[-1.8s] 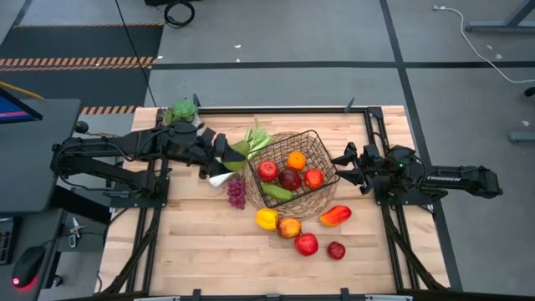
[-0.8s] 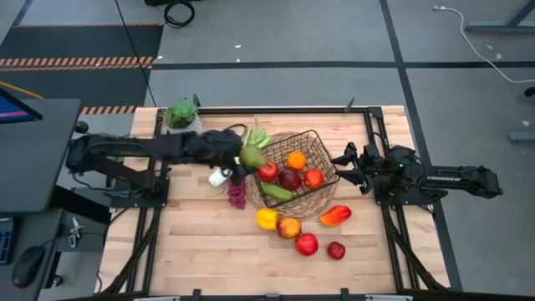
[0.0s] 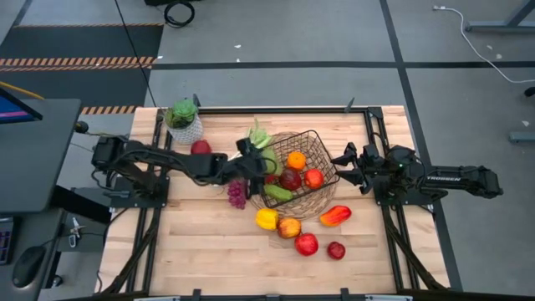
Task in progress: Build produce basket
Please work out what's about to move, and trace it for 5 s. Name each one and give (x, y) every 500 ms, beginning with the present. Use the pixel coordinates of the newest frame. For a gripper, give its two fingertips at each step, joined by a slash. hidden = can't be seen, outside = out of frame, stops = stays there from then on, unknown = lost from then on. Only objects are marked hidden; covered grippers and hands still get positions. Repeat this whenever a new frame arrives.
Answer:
green pear: (268, 161) (282, 176) (288, 164) (288, 162) (291, 162) (295, 163) stops
robot's left gripper: (265, 149)/(271, 169) (279, 165)/(282, 185) (284, 152)/(288, 172) (283, 154)/(288, 171) (288, 164)/(289, 183) (290, 154)/(292, 174) (285, 160)/(283, 183) (280, 200)/(269, 221) (269, 204)/(261, 224) (261, 225)/(248, 239) (244, 203)/(235, 222)

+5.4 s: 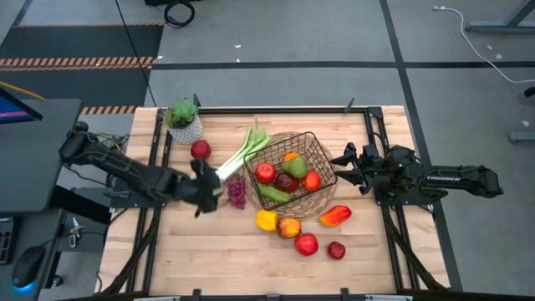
dark red pomegranate: (201, 150) (201, 150) (199, 153) (199, 158) (199, 161) (200, 161) (200, 160) (218, 166) (228, 195) (231, 201) (237, 197)
robot's left gripper: (219, 171)/(224, 193) (208, 146)/(219, 162) (199, 138)/(211, 154) (197, 149)/(206, 166) (200, 152)/(208, 169) (201, 152)/(209, 170) (201, 150)/(208, 167) (223, 153)/(225, 172) (235, 184)/(227, 201) (239, 192)/(228, 207) (245, 187)/(234, 204)

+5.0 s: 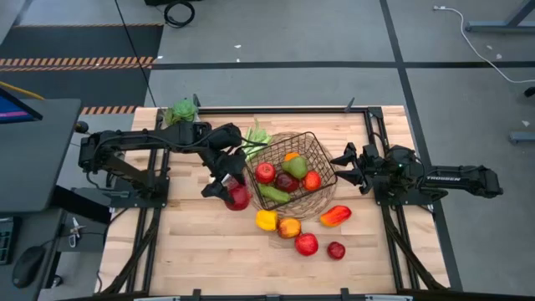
dark red pomegranate: (237, 197) (262, 168) (268, 165) (274, 162) (275, 166) (276, 161) (277, 158) (278, 161) (275, 163) (272, 166) (270, 168)
robot's left gripper: (245, 187)/(234, 204) (266, 158)/(256, 180) (276, 164)/(262, 170) (277, 170)/(266, 163) (277, 170)/(267, 169) (281, 148)/(269, 170) (275, 151)/(281, 160) (274, 155)/(283, 159) (276, 151)/(280, 163) (272, 160)/(276, 176) (269, 158)/(273, 178)

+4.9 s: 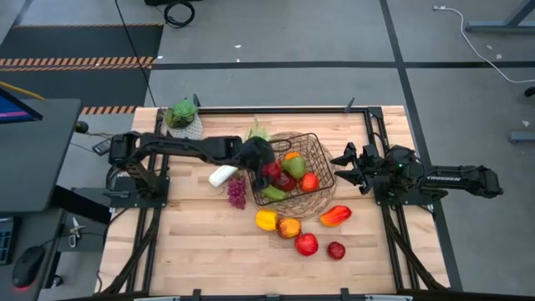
green pear: (294, 166) (295, 166) (296, 166) (298, 165) (300, 162) stops
dark red pomegranate: (270, 168) (271, 170) (276, 173) (274, 178) (271, 183) (267, 189) stops
robot's left gripper: (269, 157)/(273, 177) (271, 159)/(273, 180) (278, 162)/(277, 185) (279, 163)/(278, 187) (274, 169)/(271, 191) (277, 157)/(275, 181) (263, 143)/(265, 167) (243, 151)/(247, 174) (222, 156)/(225, 180) (209, 166)/(206, 190) (206, 171)/(201, 196)

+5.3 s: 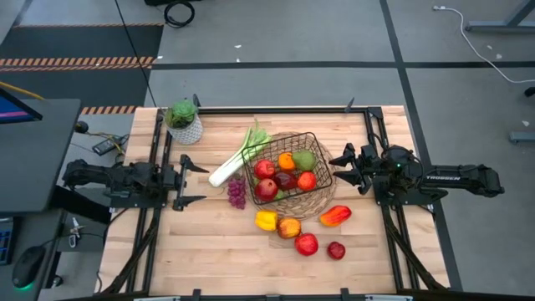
robot's right gripper: (333, 173)/(329, 163) (333, 173)/(329, 163) (333, 173)/(329, 163) (341, 169)/(336, 157) (339, 170)/(333, 158) (335, 183)/(327, 166) (320, 211)/(312, 193) (323, 240)/(313, 220) (335, 262)/(322, 243) (342, 264)/(328, 248) (343, 259)/(331, 245)

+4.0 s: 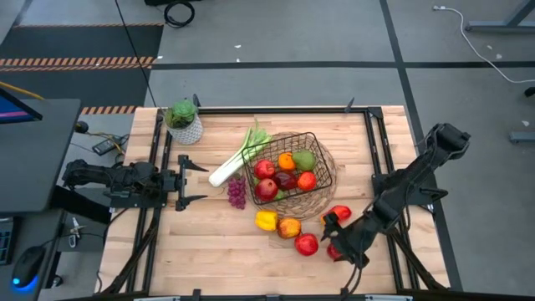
small dark red apple: (336, 250) (336, 250) (336, 250) (334, 248) (329, 245) (324, 233) (319, 216) (313, 198) (314, 201) (317, 210) (317, 209)
robot's right gripper: (335, 262)/(322, 243) (342, 264)/(328, 248) (343, 259)/(331, 245) (341, 255)/(330, 240) (333, 248)/(323, 231) (338, 255)/(322, 236) (324, 241)/(313, 223) (314, 208)/(311, 194) (319, 221)/(311, 202) stops

